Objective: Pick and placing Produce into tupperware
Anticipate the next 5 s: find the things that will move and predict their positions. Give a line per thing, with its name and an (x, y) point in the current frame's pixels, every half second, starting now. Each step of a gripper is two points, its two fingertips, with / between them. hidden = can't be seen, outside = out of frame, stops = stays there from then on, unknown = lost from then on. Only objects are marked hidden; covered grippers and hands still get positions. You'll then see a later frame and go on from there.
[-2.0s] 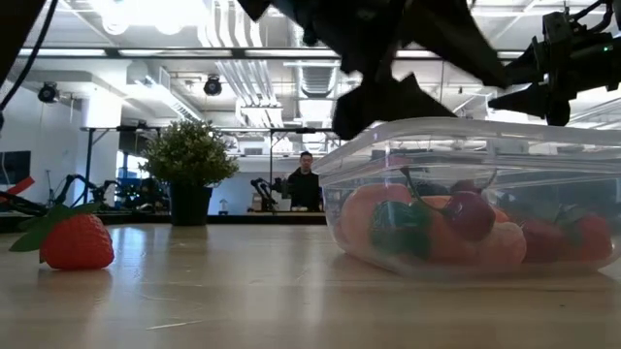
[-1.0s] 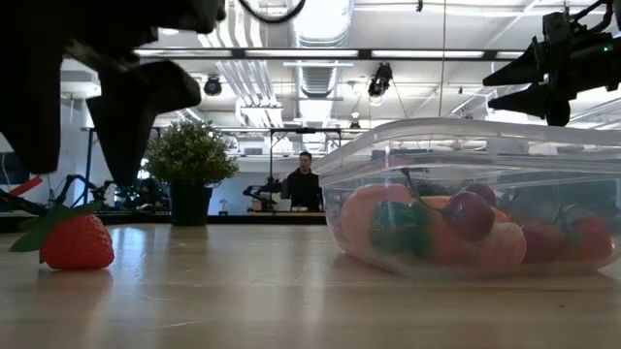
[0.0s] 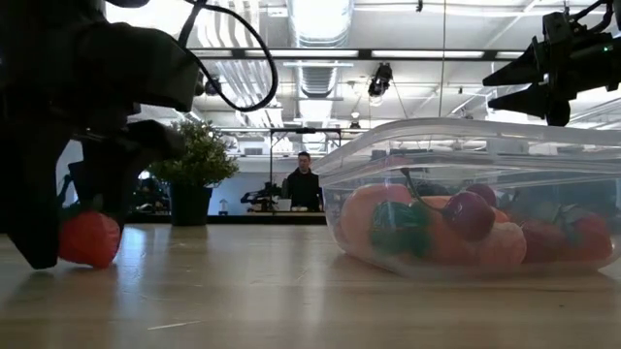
red toy strawberry with green leaves: (85, 237) (125, 238) (148, 240) (147, 240) (148, 240) (238, 136) (343, 83) (420, 111) (479, 179) (490, 195) (490, 195)
dark red toy cherry: (479, 200) (479, 200) (479, 200) (479, 200) (479, 200) (479, 200) (479, 200) (479, 200) (531, 206) (543, 207) (543, 207)
robot's left gripper: (123, 249)/(70, 260) (140, 245)/(107, 249) (167, 237)/(132, 240) (204, 219)/(157, 215) (198, 249)/(160, 259) (232, 204)/(216, 203) (384, 52)/(382, 42) (439, 68)/(448, 51) (433, 71)/(457, 39) outside (209, 15)/outside

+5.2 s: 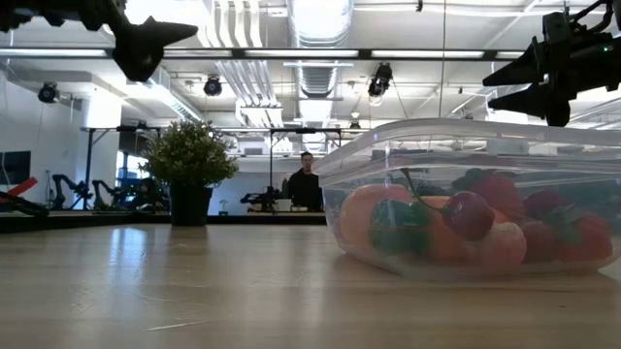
robot's left gripper: (194, 21)/outside (166, 56)/(158, 23) (149, 61)/(125, 19) outside outside outside outside outside outside outside (137, 7)/outside

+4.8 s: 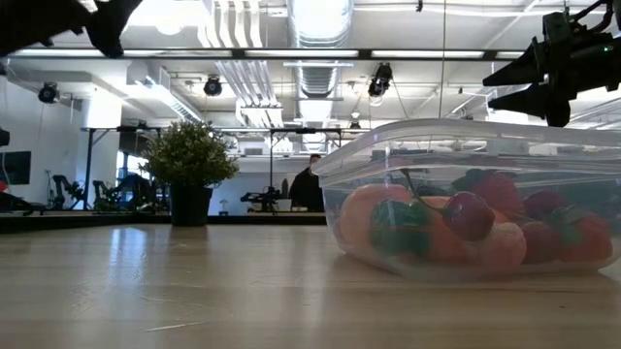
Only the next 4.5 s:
robot's left gripper: outside (146, 23)/outside (156, 45)/(146, 39) (151, 33)/(144, 26) (164, 74)/(155, 65) (169, 128)/(158, 120) stops

